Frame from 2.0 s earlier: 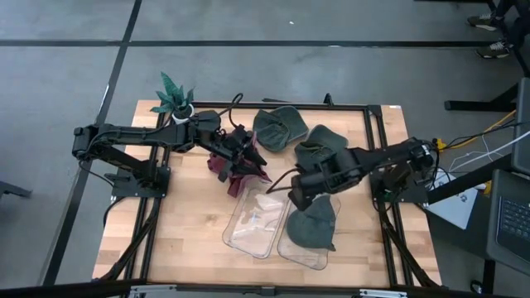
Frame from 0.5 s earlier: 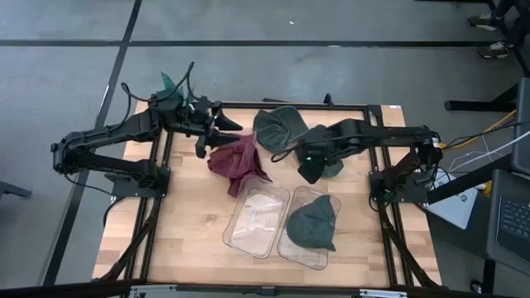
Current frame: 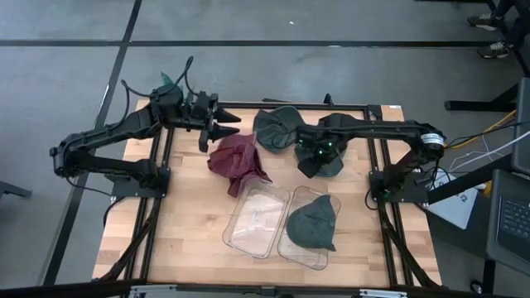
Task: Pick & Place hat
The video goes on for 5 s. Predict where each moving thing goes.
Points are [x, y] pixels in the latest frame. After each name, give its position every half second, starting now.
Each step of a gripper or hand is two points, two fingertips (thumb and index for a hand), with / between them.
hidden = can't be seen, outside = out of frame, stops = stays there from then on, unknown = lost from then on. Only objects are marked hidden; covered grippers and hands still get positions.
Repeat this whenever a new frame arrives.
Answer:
robot's left gripper: [240, 120]/[238, 129] [238, 118]/[237, 127] [238, 118]/[237, 127] [238, 120]/[237, 128] [219, 137]/[216, 146] [210, 140]/[210, 149] [208, 145]/[208, 153] [213, 158]/[212, 167] [211, 174]/[207, 183] stops
robot's right gripper: [313, 171]/[320, 164] [308, 168]/[316, 162] [306, 167]/[313, 160] [308, 172]/[313, 164] [309, 174]/[314, 166] [301, 170]/[307, 162] [302, 169]/[308, 162] [303, 168]/[309, 161] [306, 169]/[309, 165] [303, 175]/[304, 174] [302, 161]/[303, 160]

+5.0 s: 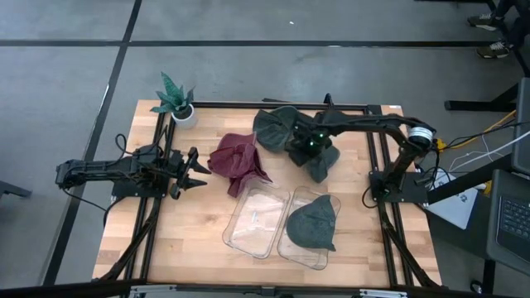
dark green baseball cap: [315, 157] [309, 149] [303, 142] [303, 137] [307, 142] [308, 164] [306, 192] [304, 221] [310, 230] [312, 225] [313, 223]
robot's right gripper: [302, 161]/[303, 160] [302, 148]/[303, 148] [300, 136]/[301, 136] [307, 129]/[307, 128] [319, 133]/[319, 131] [322, 165]/[321, 164] [320, 197]/[320, 196] [304, 215]/[304, 214] [311, 229]/[311, 228] [308, 219]/[309, 218] [309, 220]/[310, 219]

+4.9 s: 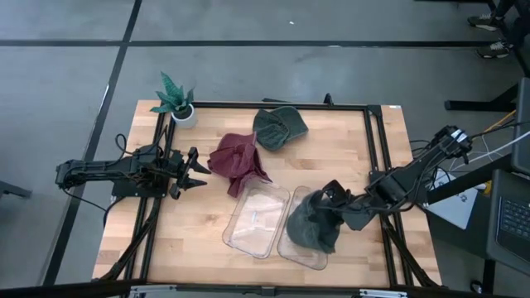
robot's right gripper: [309, 218]/[310, 217] [309, 223]/[310, 223] [316, 219]/[317, 218] [325, 218]/[329, 216] [332, 219]/[336, 212] [329, 217]/[328, 210] [323, 216]/[323, 216] [336, 221]/[336, 221] [335, 230]/[335, 230] [325, 212]/[325, 212] [309, 187]/[309, 186]

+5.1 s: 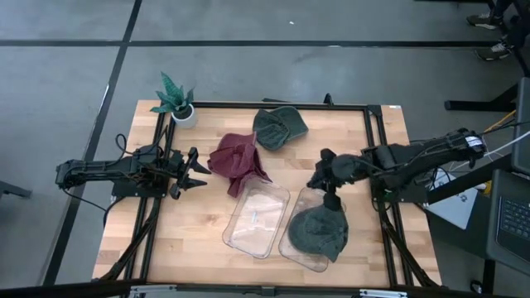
dark green baseball cap: [279, 127] [279, 127] [279, 127] [279, 127] [279, 127] [279, 127] [280, 132] [284, 139] [289, 147] [294, 156] [298, 159]
robot's right gripper: [307, 185]/[307, 184] [296, 164]/[297, 153] [292, 151]/[293, 138] [284, 145]/[285, 133] [283, 149]/[282, 137] [280, 147]/[280, 137] [283, 144]/[284, 143] [278, 146]/[279, 146] [287, 151]/[287, 151] [292, 154]/[292, 153] [295, 146]/[295, 145]

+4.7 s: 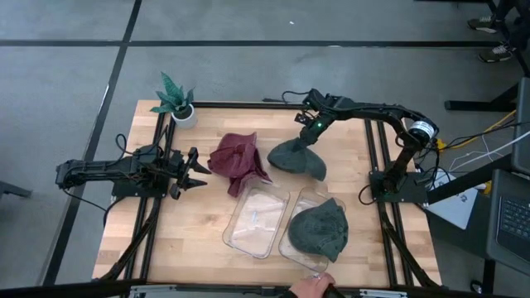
human hand: [320, 277]/[333, 281] [326, 278]/[340, 282] [332, 279]/[346, 284] [330, 286]/[344, 290] [313, 296]/[325, 295] [298, 296]/[310, 294] [283, 296]/[295, 294] [271, 295]/[283, 294] [271, 295]/[284, 293] [274, 292]/[289, 291] [286, 290]/[302, 290]
robot's right gripper: [292, 150]/[292, 150] [298, 144]/[298, 144] [305, 141]/[309, 137] [311, 136]/[318, 127] [295, 136]/[297, 124] [284, 144]/[284, 132] [280, 151]/[279, 139] [281, 152]/[281, 142] [282, 148]/[282, 146] [282, 147]/[282, 147] [281, 134]/[281, 133]

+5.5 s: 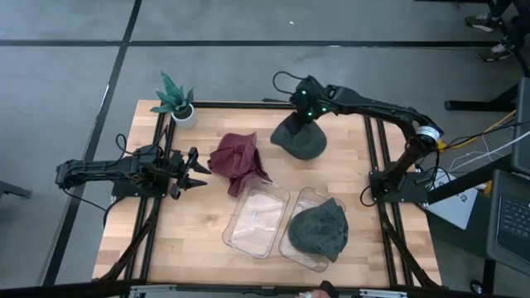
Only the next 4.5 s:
dark green baseball cap: [300, 137] [305, 140] [308, 154] [312, 168] stops
human hand: [309, 294]/[323, 293] outside outside outside outside outside outside outside [351, 287]/[367, 290] [349, 289]/[366, 291]
robot's right gripper: [288, 121]/[288, 121] [296, 121]/[296, 120] [312, 130]/[313, 129] [302, 151]/[302, 151] [307, 147]/[308, 147] [305, 148]/[308, 142] [313, 148]/[313, 139] [319, 153]/[319, 145] [321, 156]/[321, 149] [320, 157]/[321, 156]

